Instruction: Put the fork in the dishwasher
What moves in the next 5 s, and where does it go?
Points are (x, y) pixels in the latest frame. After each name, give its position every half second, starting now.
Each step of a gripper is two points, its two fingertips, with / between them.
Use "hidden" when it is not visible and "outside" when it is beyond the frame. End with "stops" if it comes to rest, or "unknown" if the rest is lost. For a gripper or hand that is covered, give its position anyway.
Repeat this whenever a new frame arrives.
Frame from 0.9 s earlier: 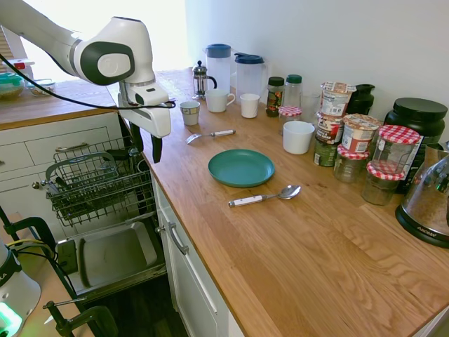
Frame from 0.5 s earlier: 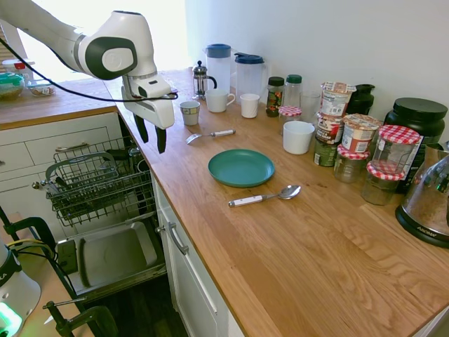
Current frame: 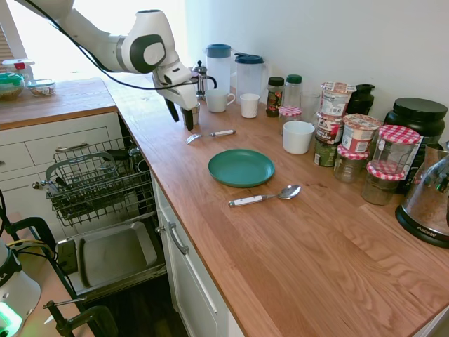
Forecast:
white-handled fork: (210, 136) (210, 136) (210, 136) (210, 136) (210, 136) (210, 136) (210, 136) (208, 128) (182, 107) (148, 99) (122, 104)
gripper: (189, 130)/(177, 122) (218, 124)/(207, 117) (231, 132)/(221, 124) (234, 137)/(224, 129) (232, 138)/(222, 130) (229, 136)/(224, 131) (226, 134)/(223, 132) (222, 124)/(221, 123) (199, 103)/(198, 102) (163, 92)/(162, 90) (138, 96)/(137, 95)

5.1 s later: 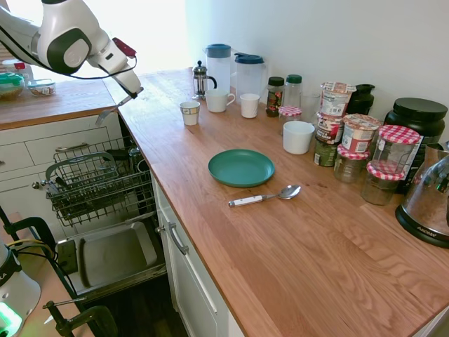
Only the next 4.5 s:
white-handled fork: (119, 105) (90, 117) (92, 127) (94, 140) (95, 154) (102, 158) (107, 161) (110, 164) (109, 166) (114, 165)
gripper: (134, 97)/(132, 95) (102, 105)/(101, 104) (104, 117)/(102, 116) (98, 126)/(96, 125) (98, 139)/(96, 139) (103, 140)/(101, 139) (109, 143)/(107, 142) (109, 147)/(107, 147) (107, 149)/(105, 148) (111, 147)/(106, 145)

